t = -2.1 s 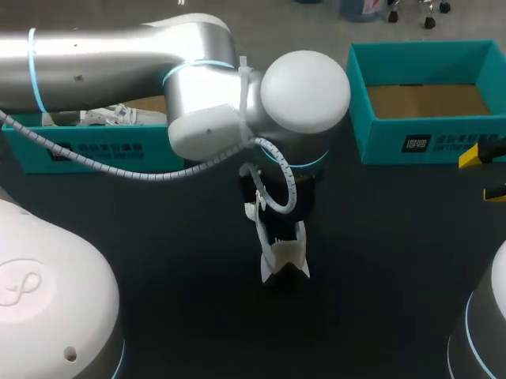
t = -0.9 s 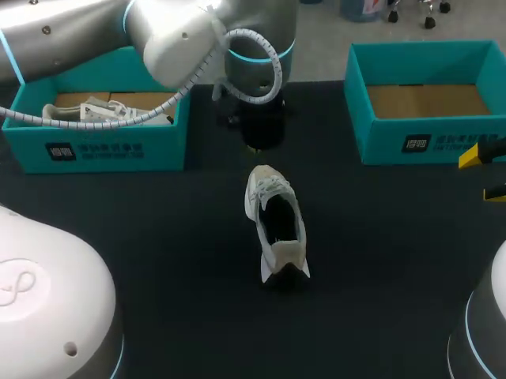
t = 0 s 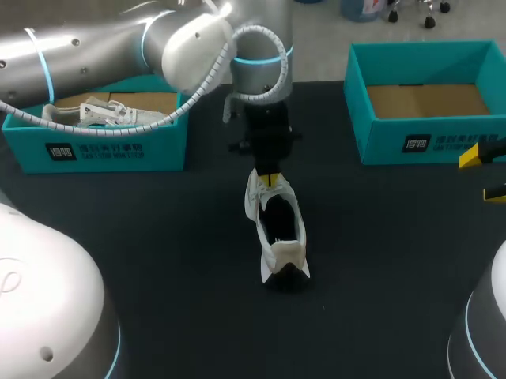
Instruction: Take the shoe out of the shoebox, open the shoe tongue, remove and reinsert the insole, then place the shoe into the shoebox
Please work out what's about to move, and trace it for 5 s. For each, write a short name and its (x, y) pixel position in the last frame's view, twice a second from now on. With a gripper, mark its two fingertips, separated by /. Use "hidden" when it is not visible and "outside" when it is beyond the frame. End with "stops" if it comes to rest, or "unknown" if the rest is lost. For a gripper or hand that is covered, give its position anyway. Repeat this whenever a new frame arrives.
left gripper: (267, 186)/(272, 186) (268, 196)/(274, 196) (284, 187)/(289, 187) (278, 204)/(284, 204) (276, 201)/(281, 201) (276, 204)/(281, 204) (275, 208)/(280, 207) (278, 220)/(282, 209) (280, 232)/(283, 210) (283, 247)/(285, 215) (287, 273)/(285, 232)

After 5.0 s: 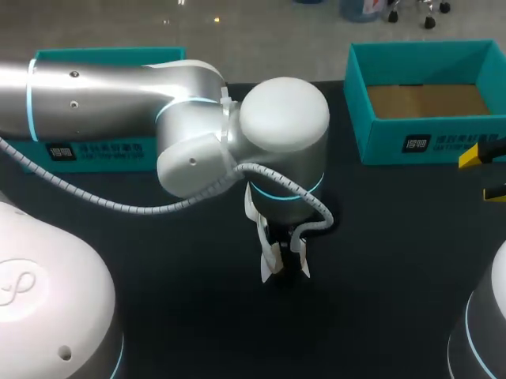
beige sneaker: (277, 227) (277, 227) (277, 227) (277, 227) (283, 224) (286, 215) (278, 191) (268, 162) (261, 146) (251, 140) (211, 129)
left gripper: (287, 273)/(285, 232) (288, 277)/(285, 237) (288, 277)/(286, 244) (288, 278)/(287, 252) (290, 276)/(289, 262) (290, 274)/(290, 266) (285, 256)/(285, 248) (273, 229)/(273, 221) (265, 212)/(265, 204) (252, 205)/(252, 197) (207, 191)/(208, 183)

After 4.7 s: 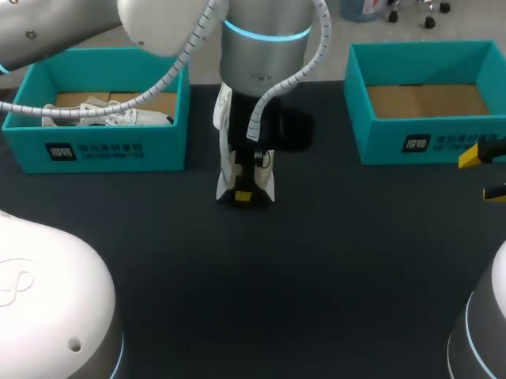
beige sneaker: (244, 137) (189, 123) (139, 116) (90, 110) (47, 99) (36, 72) (27, 50) (30, 44) (35, 38) (40, 27) (42, 16)
left gripper: (243, 201)/(244, 193) (183, 185)/(184, 177) (131, 173)/(133, 165) (78, 161)/(81, 153) (34, 145)/(37, 138) (23, 116)/(26, 109) (14, 90)/(18, 84) (18, 82)/(22, 76) (22, 79)/(26, 73) (22, 66)/(26, 60) (26, 54)/(30, 48)

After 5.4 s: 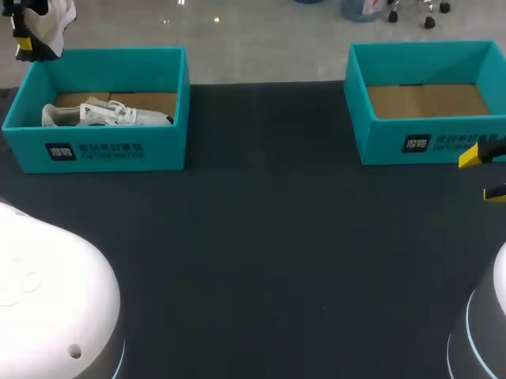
beige sneaker: (44, 14) (58, 14) (69, 21) (79, 30) (84, 39) (92, 58) (100, 73) (113, 84) (117, 96) stops
left gripper: (27, 51)/(31, 45) (20, 43)/(24, 38) (14, 41)/(20, 37) (9, 40)/(16, 38) (13, 45)/(20, 43) (24, 62)/(31, 60) (36, 71)/(43, 69) (51, 84)/(58, 83) (58, 97)/(66, 96) (52, 91)/(85, 92) (43, 70)/(84, 73)

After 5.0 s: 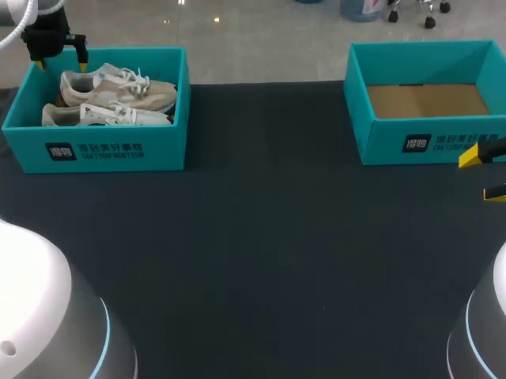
white sneaker with black logo: (107, 126) (107, 126) (107, 126) (107, 126) (107, 126) (107, 126) (107, 126) (107, 126) (104, 125) (96, 97) (87, 71)
left gripper: (43, 70)/(84, 73) (30, 60)/(74, 64) (29, 66)/(74, 70) (27, 82)/(56, 85) (27, 101)/(50, 104) (30, 113)/(55, 116) (33, 126)/(62, 127) (42, 136)/(55, 135) (42, 132)/(49, 130) (30, 105)/(37, 103) (18, 80)/(25, 77)

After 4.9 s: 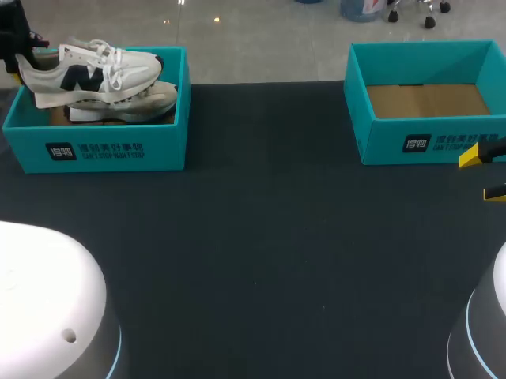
white sneaker with black logo: (89, 74) (82, 62) (84, 62) (90, 66) (110, 68) (136, 78) (175, 96) (222, 122) (251, 145) (259, 170) (262, 191)
left gripper: (20, 83)/(27, 81) (11, 70)/(18, 67) (12, 68)/(19, 66) (17, 70)/(24, 67) (32, 72)/(40, 70) (55, 84)/(62, 82) (93, 104)/(100, 101) (140, 130)/(147, 128) (167, 152)/(174, 150) (177, 174)/(184, 172) (181, 193)/(189, 190)

